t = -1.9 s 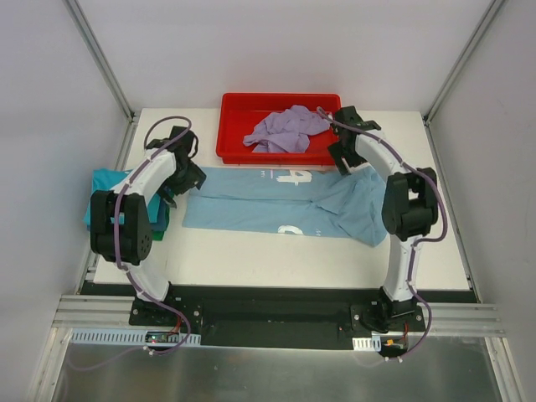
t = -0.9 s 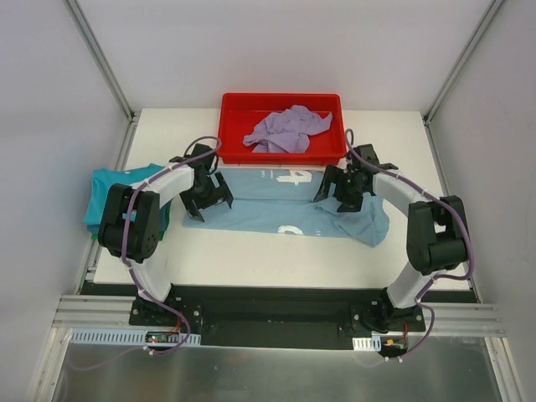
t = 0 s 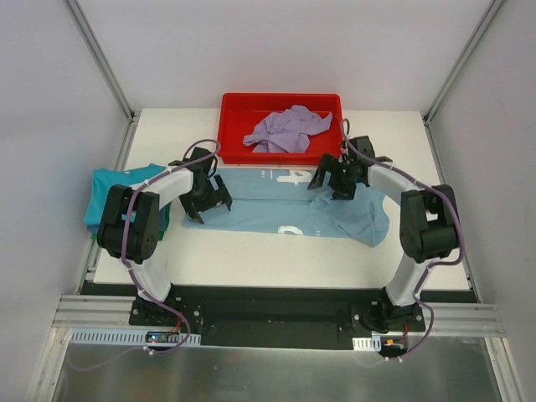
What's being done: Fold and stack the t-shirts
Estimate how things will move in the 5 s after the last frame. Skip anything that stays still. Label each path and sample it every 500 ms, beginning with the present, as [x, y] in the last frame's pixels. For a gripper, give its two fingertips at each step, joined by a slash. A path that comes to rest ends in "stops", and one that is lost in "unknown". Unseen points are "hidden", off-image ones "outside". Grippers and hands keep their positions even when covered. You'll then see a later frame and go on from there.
robot's left gripper: [203, 221]/[228, 209] [200, 224]/[225, 212] [209, 188]/[235, 177] [203, 220]/[229, 211] [202, 220]/[229, 211] [202, 220]/[229, 212] [202, 220]/[228, 212] [201, 220]/[227, 213] stops
robot's right gripper: [308, 188]/[330, 197] [301, 168]/[324, 175] [323, 214]/[348, 223] [349, 191]/[375, 197] [361, 209]/[386, 212] [370, 216]/[372, 217] [383, 210]/[383, 210] [373, 207]/[382, 208] [373, 212]/[374, 213] [382, 207]/[382, 207] [381, 205]/[386, 206]

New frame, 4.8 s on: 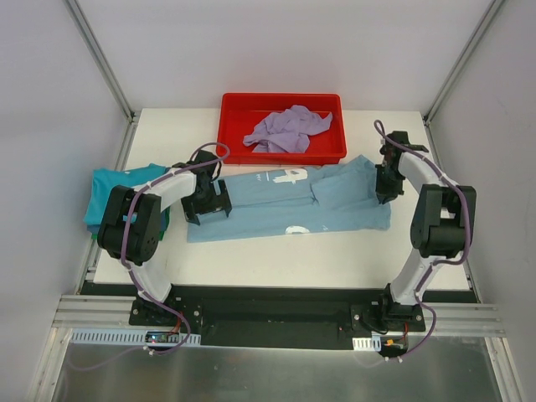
light blue printed t-shirt: [291, 200] [295, 202] [299, 204] [306, 206] [334, 206] [340, 207] [340, 207] [340, 208] [341, 209] [338, 212] [339, 215]
robot's left gripper: [198, 222]/[225, 214] [198, 223]/[225, 215] [198, 223]/[225, 215] [219, 245]/[247, 239] [246, 244]/[274, 242] [241, 232]/[269, 230] [229, 227]/[254, 222] [237, 235]/[254, 231] [249, 236]/[250, 236] [240, 254]/[240, 254] [252, 240]/[252, 239]
robot's right gripper: [381, 202]/[383, 202] [375, 200]/[399, 203] [344, 201]/[369, 208] [360, 193]/[383, 206] [383, 174]/[405, 187] [388, 169]/[412, 179] [291, 244]/[315, 230] [271, 282]/[283, 266] [279, 275]/[281, 273] [279, 289]/[279, 289] [293, 276]/[293, 276]

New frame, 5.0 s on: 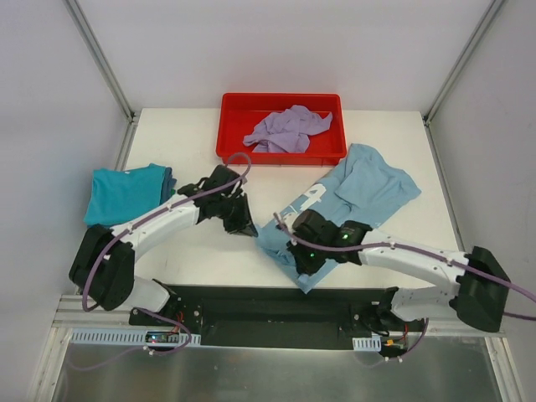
light blue printed t-shirt: [340, 214] [344, 209] [349, 204] stops
robot's left gripper: [256, 233]/[257, 233] [297, 190]/[298, 190] [310, 185]/[311, 185] [311, 184]/[312, 184] [304, 184]/[320, 180] [276, 181]/[302, 176] [223, 214]/[251, 205] [223, 212]/[250, 203] [264, 206]/[287, 201] [276, 215]/[289, 213] [285, 215]/[286, 215]
robot's right gripper: [299, 270]/[299, 270] [346, 231]/[346, 231] [359, 222]/[359, 222] [360, 218]/[360, 218] [364, 220]/[378, 221] [335, 206]/[361, 207] [302, 208]/[326, 204] [328, 187]/[353, 183] [307, 260]/[329, 243] [309, 270]/[328, 257] [322, 265]/[327, 262]

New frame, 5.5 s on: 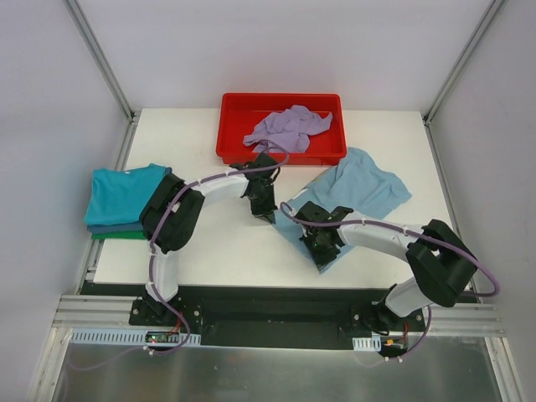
light blue printed t-shirt: [342, 208] [304, 228] [280, 235] [278, 234] [280, 233] [281, 234] [282, 234] [283, 233] [292, 233] [296, 233] [296, 233]
robot's left gripper: [274, 221]/[274, 221] [231, 219]/[232, 219] [208, 216]/[209, 215] [233, 192]/[234, 192] [266, 182]/[267, 182] [279, 187]/[280, 187] [279, 179]/[305, 179] [283, 194]/[308, 194] [266, 206]/[292, 203] [251, 198]/[279, 196] [246, 219]/[273, 218]
robot's right gripper: [319, 268]/[319, 268] [281, 276]/[281, 276] [262, 273]/[262, 273] [291, 243]/[291, 243] [319, 238]/[319, 238] [328, 242]/[332, 242] [318, 231]/[340, 229] [297, 234]/[319, 235] [305, 217]/[329, 215] [336, 195]/[366, 194] [352, 211]/[381, 217]

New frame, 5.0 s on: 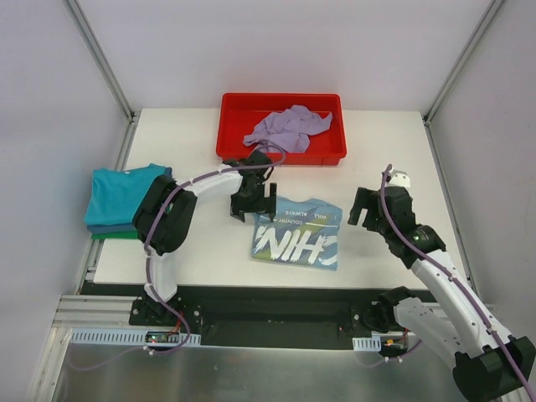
light blue printed t-shirt: [296, 233] [297, 233] [284, 230] [230, 218] [171, 202] [149, 188] [134, 176] [130, 183] [130, 186] stops
robot's left gripper: [247, 220]/[273, 219] [261, 218]/[275, 218] [268, 215]/[269, 215] [210, 191]/[211, 191] [154, 172]/[156, 173] [137, 154]/[139, 155] [125, 141]/[126, 142] [116, 155]/[118, 156] [104, 161]/[105, 162] [87, 155]/[113, 171] [87, 127]/[122, 136]
robot's right gripper: [352, 211]/[382, 217] [356, 215]/[386, 221] [360, 217]/[391, 221] [361, 216]/[392, 219] [362, 216]/[392, 219] [363, 216]/[393, 219] [363, 218]/[393, 221] [366, 221]/[396, 224] [374, 218]/[405, 220] [379, 216]/[411, 218] [381, 212]/[414, 217]

